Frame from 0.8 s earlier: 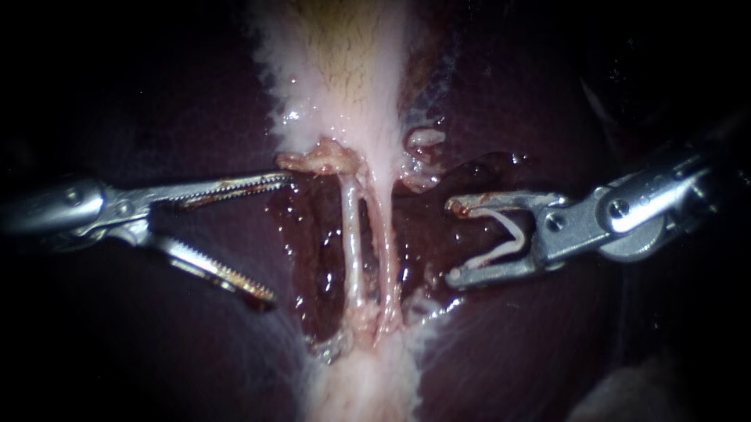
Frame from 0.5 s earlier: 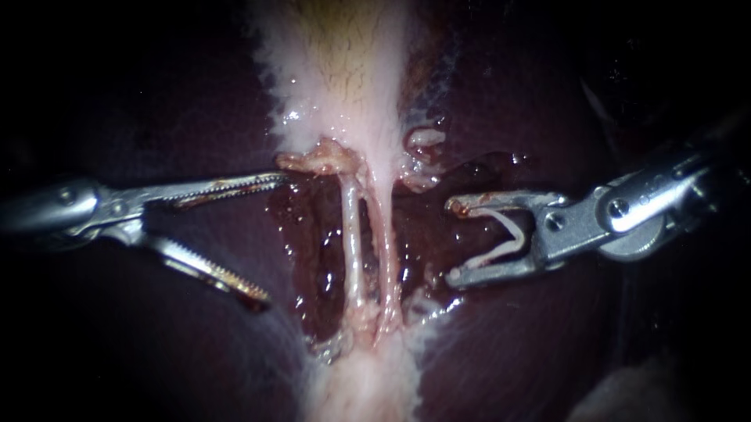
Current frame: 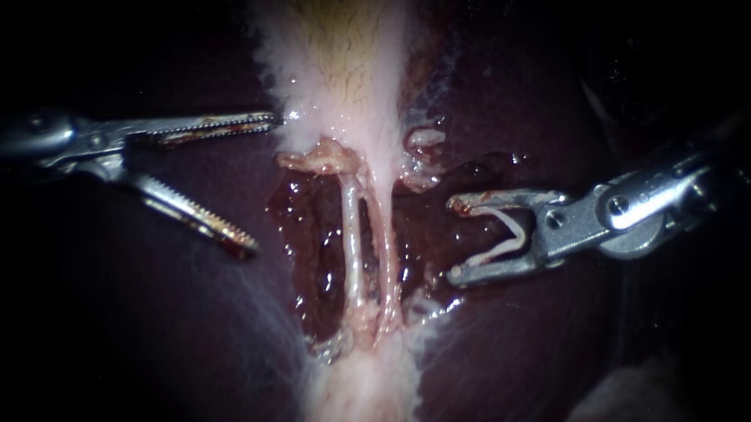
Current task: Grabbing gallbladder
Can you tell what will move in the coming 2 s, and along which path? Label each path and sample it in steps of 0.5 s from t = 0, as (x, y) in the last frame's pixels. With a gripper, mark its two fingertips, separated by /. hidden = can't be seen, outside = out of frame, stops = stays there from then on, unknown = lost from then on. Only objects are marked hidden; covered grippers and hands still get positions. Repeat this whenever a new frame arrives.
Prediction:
left gripper: (282, 120)/(256, 252) (320, 100)/(312, 217) (326, 136)/(321, 192) (328, 148)/(325, 168) (317, 142)/(314, 155)

